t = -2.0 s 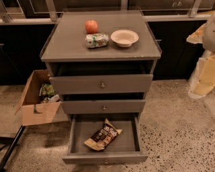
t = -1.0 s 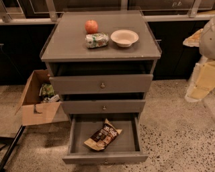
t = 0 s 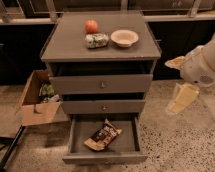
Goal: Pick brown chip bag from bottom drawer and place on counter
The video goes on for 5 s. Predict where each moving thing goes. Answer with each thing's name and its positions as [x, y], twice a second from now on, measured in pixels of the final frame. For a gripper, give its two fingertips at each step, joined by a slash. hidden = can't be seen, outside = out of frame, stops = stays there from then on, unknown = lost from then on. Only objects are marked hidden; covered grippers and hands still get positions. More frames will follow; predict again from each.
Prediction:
robot gripper with yellow fingers: [166, 64]/[168, 112] [160, 70]/[163, 116] [154, 77]/[157, 119] [149, 85]/[149, 123] [142, 90]/[140, 125] [140, 94]/[137, 127] [138, 98]/[135, 130] [136, 105]/[129, 134] [130, 111]/[124, 137] [124, 117]/[119, 141] [123, 120]/[116, 143]

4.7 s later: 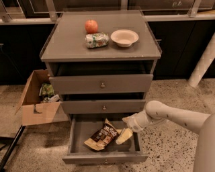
robot gripper with yellow fingers: [123, 119]/[117, 143] [123, 120]/[116, 144] [121, 122]/[114, 145] [118, 125]/[111, 147] [115, 129]/[109, 148] [113, 129]/[108, 148] [112, 129]/[107, 148] [110, 129]/[105, 146] [107, 128]/[103, 144] [105, 127]/[100, 143] [104, 128]/[99, 144]

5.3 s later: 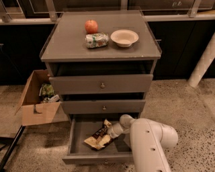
brown chip bag: [101, 137] [101, 138] [99, 140] [99, 140] [100, 137] [101, 136] [102, 136] [102, 138] [100, 138] [95, 134] [89, 131]
robot gripper with yellow fingers: [104, 129]/[99, 144] [103, 133]/[99, 143] [102, 136]/[99, 143] [102, 137]/[99, 142] [102, 135]/[101, 139] [103, 133]/[102, 137] [105, 133]/[104, 137] [105, 135]/[104, 138] [104, 134]/[103, 138] [101, 129]/[99, 135] [96, 124]/[93, 133]

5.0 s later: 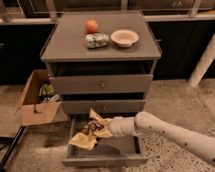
brown chip bag: [89, 131] [82, 129] [75, 127] [74, 126] [67, 119] [58, 108] [48, 96] [39, 84] [30, 67] [29, 68] [31, 62]
robot gripper with yellow fingers: [96, 124]/[93, 133] [90, 121]/[87, 130] [82, 116]/[80, 126] [81, 115]/[79, 125] [74, 107]/[72, 117] [64, 96]/[64, 105] [54, 83]/[54, 92] [44, 69]/[45, 79] [34, 52]/[34, 61] [33, 52]/[34, 62] [34, 47]/[35, 56]

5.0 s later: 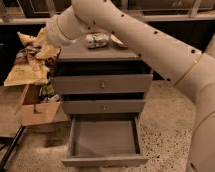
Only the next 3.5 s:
brown chip bag: [31, 62] [34, 49] [39, 35] [42, 31] [45, 30] [47, 29] stops
robot gripper with yellow fingers: [34, 47]/[35, 56] [36, 34]/[38, 44] [39, 21]/[41, 30] [41, 17]/[43, 26] [44, 17]/[46, 25] [45, 17]/[47, 24] stops

